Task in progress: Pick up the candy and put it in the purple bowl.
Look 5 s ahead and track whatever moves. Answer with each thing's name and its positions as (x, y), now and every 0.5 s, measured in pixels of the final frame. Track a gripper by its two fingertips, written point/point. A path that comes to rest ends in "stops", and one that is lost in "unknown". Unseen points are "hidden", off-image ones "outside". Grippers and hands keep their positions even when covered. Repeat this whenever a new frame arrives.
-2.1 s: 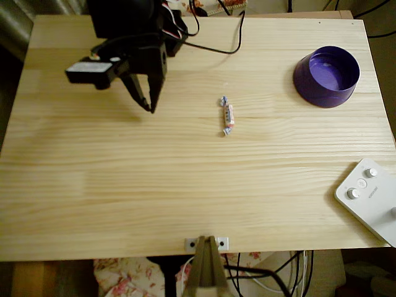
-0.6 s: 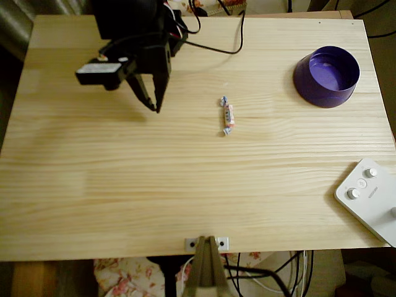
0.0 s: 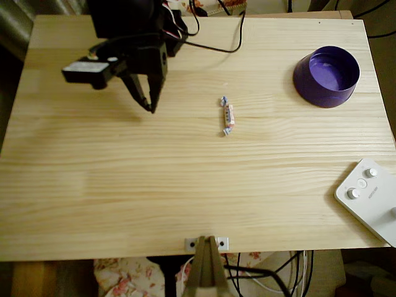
gripper: (152, 113)/(152, 113) (151, 113)/(151, 113) (153, 112)/(153, 112) (152, 113)/(152, 113) (152, 112)/(152, 112) (152, 112)/(152, 112) (155, 112)/(155, 112) (158, 108)/(158, 108) (194, 101)/(194, 101) (218, 89)/(218, 89) (226, 90)/(226, 90)

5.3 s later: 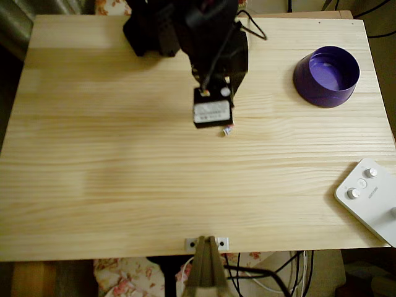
wrapped candy: (228, 116) hidden hidden hidden (309, 49) (325, 50) (345, 47) (345, 49) (342, 54) (336, 64) (330, 73)
gripper: (228, 101)/(220, 101) (238, 113)/(219, 113) (238, 120)/(224, 121) (233, 114)/(227, 114) (292, 53)/(285, 59) (329, 54)/(325, 60) (354, 47)/(350, 53) (353, 48)/(350, 54) (352, 49)/(346, 62) (343, 51)/(343, 52) (283, 78)/(283, 78)

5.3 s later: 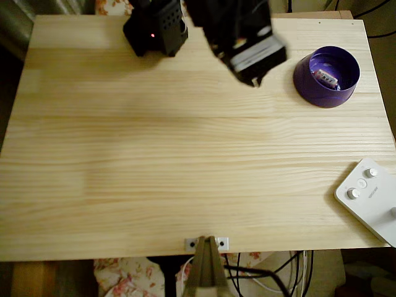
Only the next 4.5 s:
gripper: (256, 88)/(256, 88) (221, 95)/(221, 95) (198, 99)/(198, 99) (156, 106)/(156, 106) (151, 113)/(151, 113) (148, 114)/(148, 114) stops

